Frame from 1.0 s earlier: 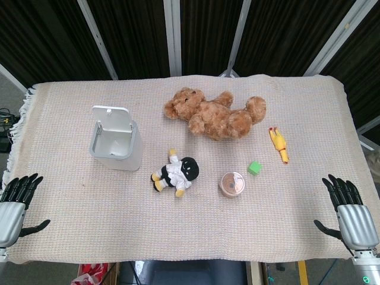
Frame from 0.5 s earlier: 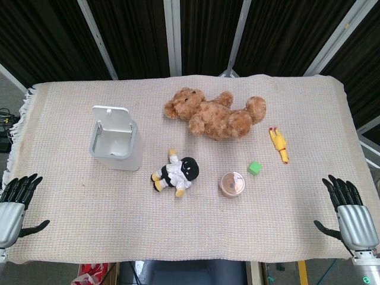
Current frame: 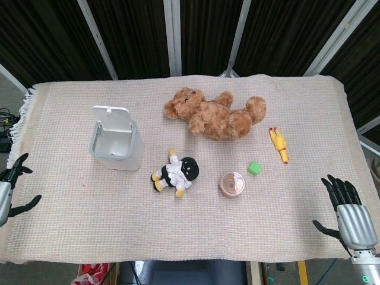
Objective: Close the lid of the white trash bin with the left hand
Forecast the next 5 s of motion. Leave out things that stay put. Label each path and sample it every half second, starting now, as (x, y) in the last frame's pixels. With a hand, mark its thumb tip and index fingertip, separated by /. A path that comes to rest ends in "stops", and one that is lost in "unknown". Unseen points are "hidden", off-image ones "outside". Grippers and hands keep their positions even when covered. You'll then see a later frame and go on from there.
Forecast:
white trash bin lid: (113, 119) (113, 119) (113, 119) (113, 119) (113, 120) (113, 125) (113, 135) stops
left robot hand: (40, 196)/(27, 154) (49, 151)/(45, 116) (82, 119)/(88, 91) (100, 115)/(108, 97) (108, 119)/(116, 109) (103, 128)/(111, 122) (100, 145)/(109, 139) (103, 150)/(112, 144) (104, 152)/(112, 146) stops

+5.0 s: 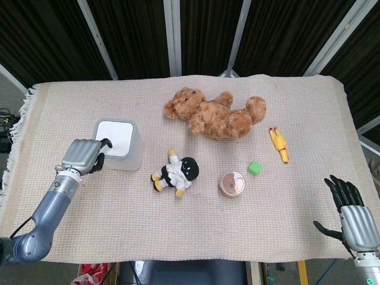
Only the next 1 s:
left robot hand: (102, 154)/(111, 147) (102, 153)/(112, 139) (96, 158)/(101, 127)

